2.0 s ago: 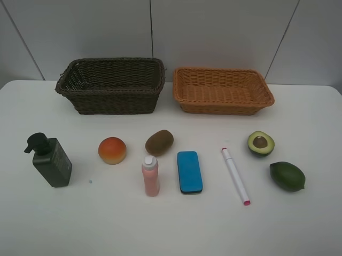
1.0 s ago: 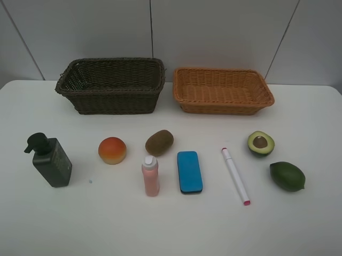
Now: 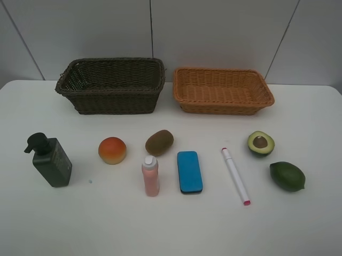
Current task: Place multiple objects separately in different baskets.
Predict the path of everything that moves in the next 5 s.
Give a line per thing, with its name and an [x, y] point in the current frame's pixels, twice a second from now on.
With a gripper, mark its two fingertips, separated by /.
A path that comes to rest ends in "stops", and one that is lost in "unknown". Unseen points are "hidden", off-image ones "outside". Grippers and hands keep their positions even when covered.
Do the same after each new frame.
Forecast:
dark pump bottle: [51, 161] [51, 161] [51, 161] [49, 162] [47, 163] [45, 164] [60, 135] [75, 105] [90, 75] [94, 75] [95, 75]
left gripper: outside [0, 159]/[27, 153] [7, 157]/[44, 151] [15, 156]/[51, 152] [22, 157]/[54, 154] [29, 157]/[56, 155] [43, 127]/[70, 125] [58, 96]/[84, 93] [73, 65]/[98, 62] [72, 33]/[102, 25] [90, 40]/[126, 42]

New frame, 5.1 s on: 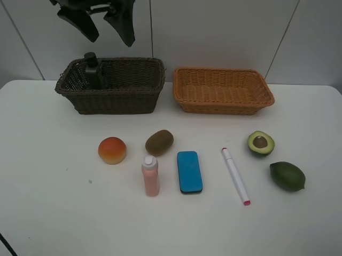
orange-red peach: [112, 150] [112, 150] [112, 150] [112, 151] [111, 150] [140, 121] [185, 78] [195, 90] stops
left gripper: [94, 42]/[130, 46] [74, 108]/[109, 121] [85, 136]/[116, 150] [93, 151]/[120, 167] [96, 155]/[117, 167] [127, 127]/[146, 135] [173, 84]/[193, 89] [181, 81]/[205, 88] [177, 63]/[205, 67] [149, 98]/[178, 111] [137, 122]/[163, 138]

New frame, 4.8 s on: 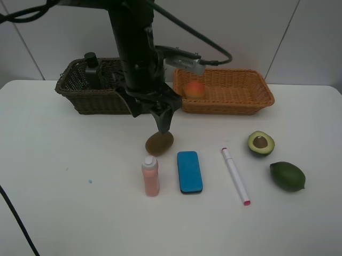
brown kiwi: [159, 143] [159, 144] [158, 144] [158, 145] [183, 110] [206, 83] [219, 90] [221, 95] stops
left gripper: [135, 117]/[164, 133] [140, 127]/[163, 143] [144, 138]/[163, 152] [148, 147]/[163, 160] [172, 111]/[190, 121] [191, 81]/[211, 89] [183, 79]/[210, 86] [176, 66]/[211, 71] [127, 100]/[168, 112] [104, 155]/[142, 183] [123, 169]/[161, 188]

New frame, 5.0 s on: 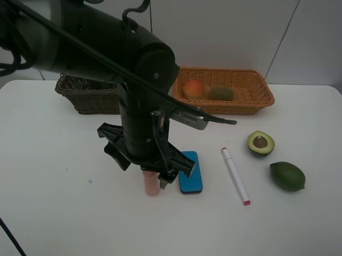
pink bottle with white cap: [151, 176] [151, 176] [152, 176] [154, 172] [135, 107] [115, 60] [115, 73] [116, 88] stops
left gripper: [125, 170]/[163, 188] [133, 175]/[170, 191] [138, 180]/[166, 193] [144, 178]/[163, 187] [126, 113]/[142, 117] [106, 64]/[122, 65] [100, 68]/[120, 67] [84, 74]/[116, 69] outside outside outside

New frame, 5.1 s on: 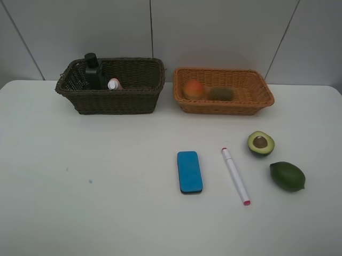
dark green lime: [287, 177] [287, 177] [287, 177] [287, 177] [287, 177] [287, 177] [287, 177] [287, 177] [287, 177] [287, 177] [284, 151]
right gripper: outside outside outside outside outside outside outside outside [280, 178]/[309, 162] [275, 188]/[300, 173] [270, 161]/[295, 147]

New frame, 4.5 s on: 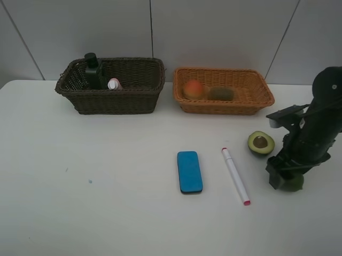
dark green lime: [287, 177] [283, 150] [279, 122] [269, 92] [252, 91] [252, 95] stops
right gripper: [275, 188]/[299, 173] [269, 160]/[294, 146] [264, 132]/[290, 119] [252, 99]/[278, 89] [235, 93]/[261, 85] [234, 91]/[264, 84] [247, 133]/[277, 124] [247, 141]/[279, 138] [245, 144]/[275, 143] [247, 150]/[275, 148] [251, 157]/[276, 153]

